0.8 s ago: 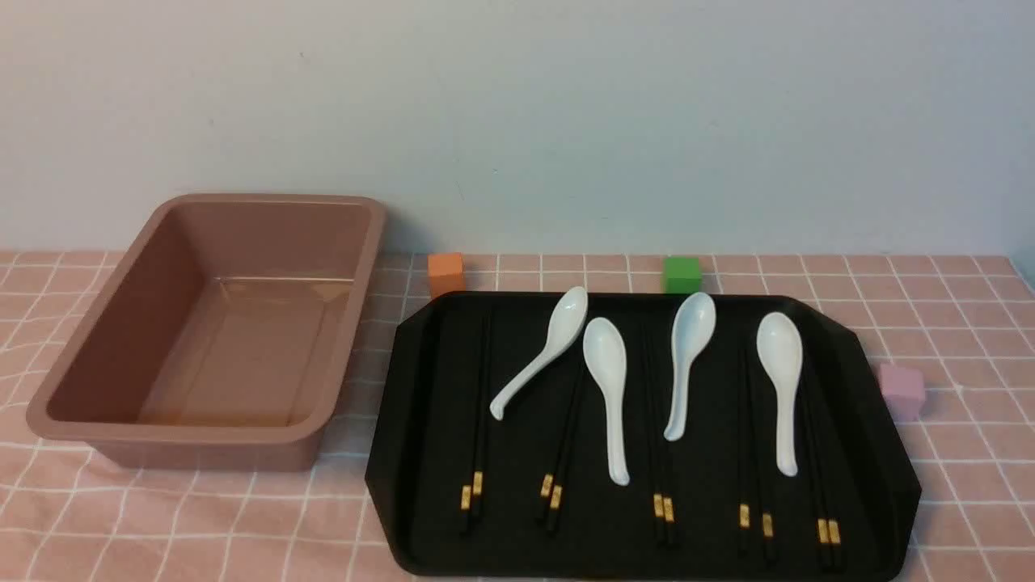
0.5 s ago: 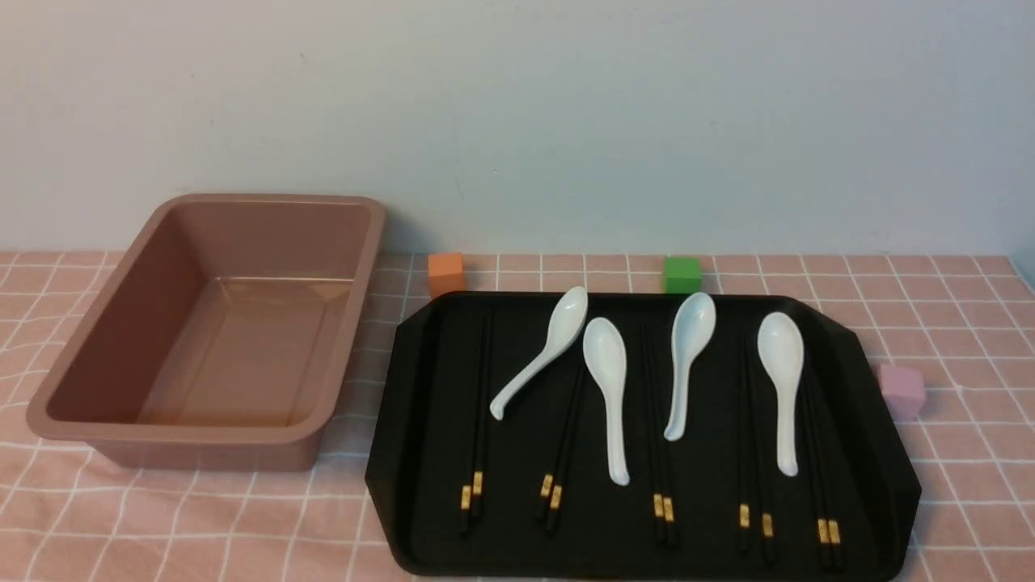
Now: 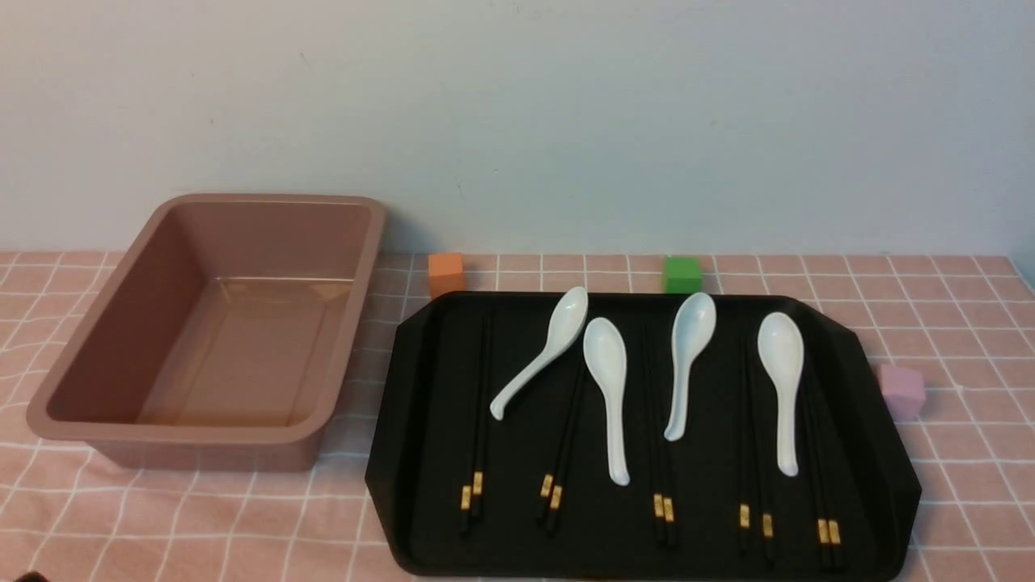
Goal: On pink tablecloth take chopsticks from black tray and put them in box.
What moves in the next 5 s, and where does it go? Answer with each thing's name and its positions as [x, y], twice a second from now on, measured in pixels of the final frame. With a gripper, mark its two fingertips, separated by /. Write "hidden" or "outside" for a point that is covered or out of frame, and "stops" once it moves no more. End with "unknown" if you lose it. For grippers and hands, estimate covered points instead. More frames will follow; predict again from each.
black chopstick with gold band: [475, 424] [475, 424] [475, 424] [475, 424] [475, 424] [475, 424] [475, 424] [477, 424] [451, 424] [281, 294] [255, 337]
black chopstick with gold band: [484, 411] [484, 411] [484, 411] [484, 411] [484, 411] [484, 411] [484, 411] [485, 411] [461, 409] [292, 277] [268, 332]
robot's left gripper: outside outside [270, 487]/[271, 487] [482, 476]/[487, 476] [448, 479]/[493, 483] [455, 476]/[499, 479] [458, 472]/[501, 474] [469, 479]/[487, 479] [443, 477]/[460, 478] [273, 310]/[292, 309] [219, 347]/[252, 344]

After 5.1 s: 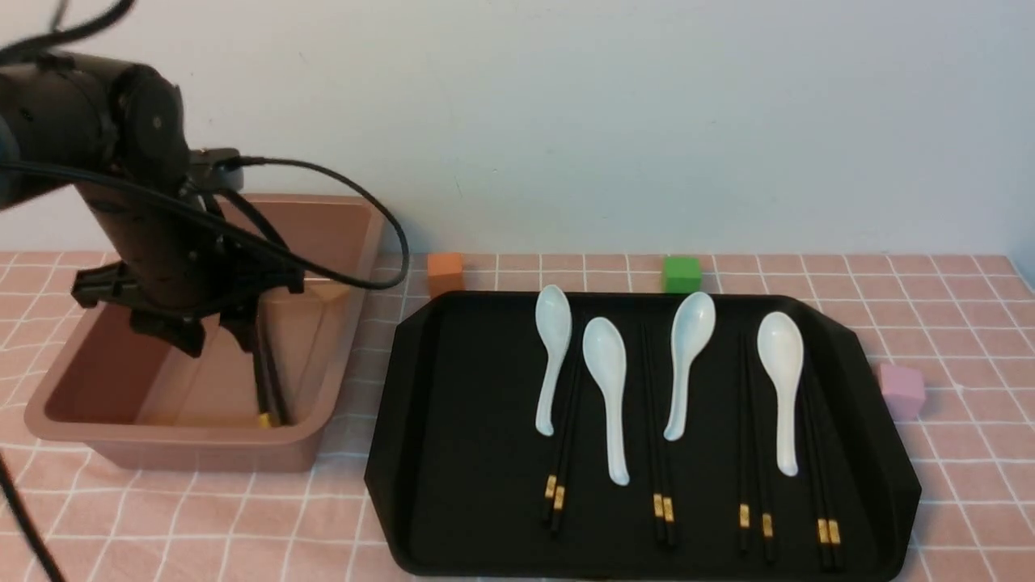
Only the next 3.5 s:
robot's left gripper: [206, 346]/[253, 340] [139, 250]/[147, 249] outside [13, 509]/[13, 509] outside outside stops

